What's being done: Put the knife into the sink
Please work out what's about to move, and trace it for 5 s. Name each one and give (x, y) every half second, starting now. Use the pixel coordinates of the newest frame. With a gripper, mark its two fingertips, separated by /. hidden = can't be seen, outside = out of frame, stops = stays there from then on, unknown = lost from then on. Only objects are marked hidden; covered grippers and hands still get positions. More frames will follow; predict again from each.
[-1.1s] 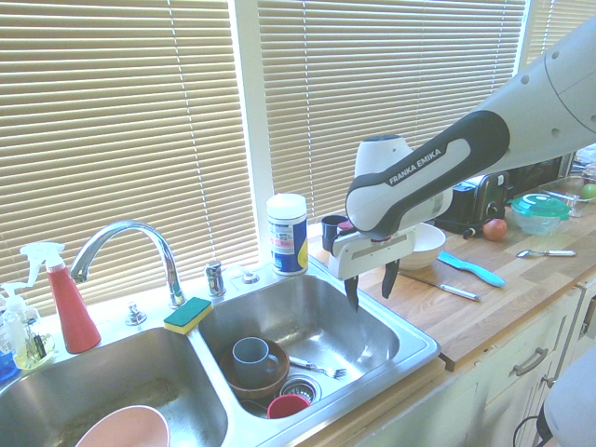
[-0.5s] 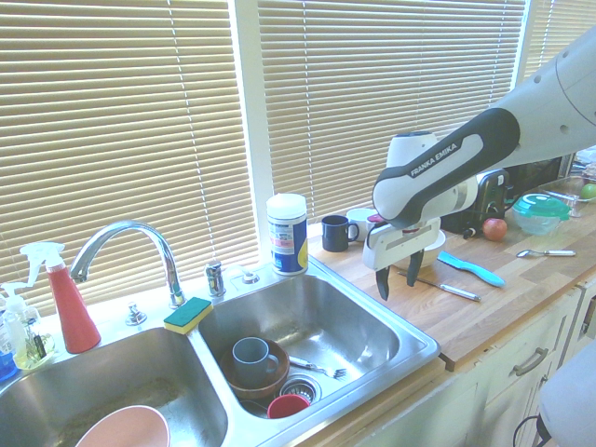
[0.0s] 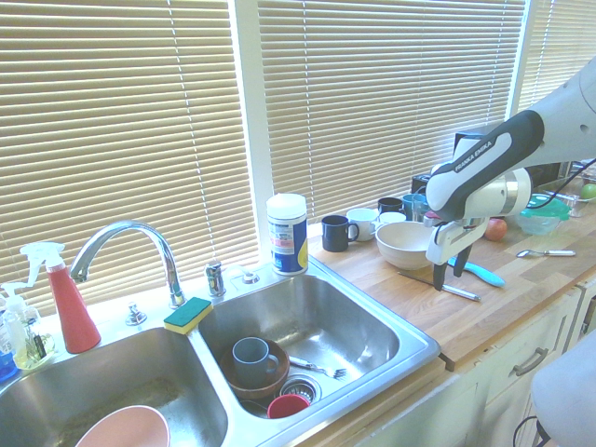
silver table knife: (441, 286) (441, 286) (441, 286) (441, 286) (441, 287) (415, 286) (381, 285) (348, 300) (316, 320) (302, 336) (300, 349)
robot gripper: (439, 291)/(457, 277) (447, 301)/(466, 287) (450, 303)/(466, 292) (451, 298)/(460, 291) (452, 296)/(459, 292) (427, 296)/(433, 292) (393, 297)/(398, 292) (357, 312)/(363, 308) (321, 333)/(327, 330) (305, 350)/(312, 347) (304, 363)/(310, 360)

